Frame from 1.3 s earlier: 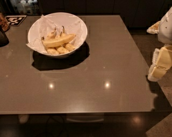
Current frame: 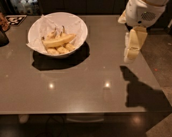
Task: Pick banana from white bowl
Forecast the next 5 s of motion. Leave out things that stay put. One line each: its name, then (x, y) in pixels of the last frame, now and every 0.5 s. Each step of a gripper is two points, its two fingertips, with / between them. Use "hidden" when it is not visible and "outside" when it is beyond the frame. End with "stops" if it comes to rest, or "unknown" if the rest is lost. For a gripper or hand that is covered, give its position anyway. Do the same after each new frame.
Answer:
yellow banana: (59, 41) (59, 41) (59, 41) (59, 41) (59, 41) (59, 41) (59, 41) (59, 41) (59, 41) (57, 42) (55, 43)
robot gripper: (128, 62)/(119, 21) (124, 59)/(117, 19) (116, 54)/(109, 17) (106, 48)/(98, 14) (101, 47)/(94, 13) (88, 40)/(80, 8) (77, 34)/(67, 5) (67, 34)/(61, 13) (62, 39)/(58, 28) (64, 44)/(61, 34) (65, 47)/(62, 36)

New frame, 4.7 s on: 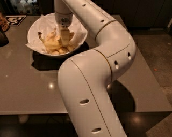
yellow banana: (57, 43) (55, 43) (55, 43) (55, 42) (55, 42) (56, 41) (58, 37) (60, 34) (61, 33) (62, 33) (62, 35)
robot gripper: (65, 46)/(62, 36) (65, 47)/(62, 36) (65, 47)/(62, 36) (65, 46)/(62, 36) (64, 45)/(62, 36) (64, 43)/(62, 34) (65, 40)/(63, 30) (66, 37)/(64, 27) (67, 37)/(65, 27) (68, 37)/(67, 26) (70, 41)/(69, 29)

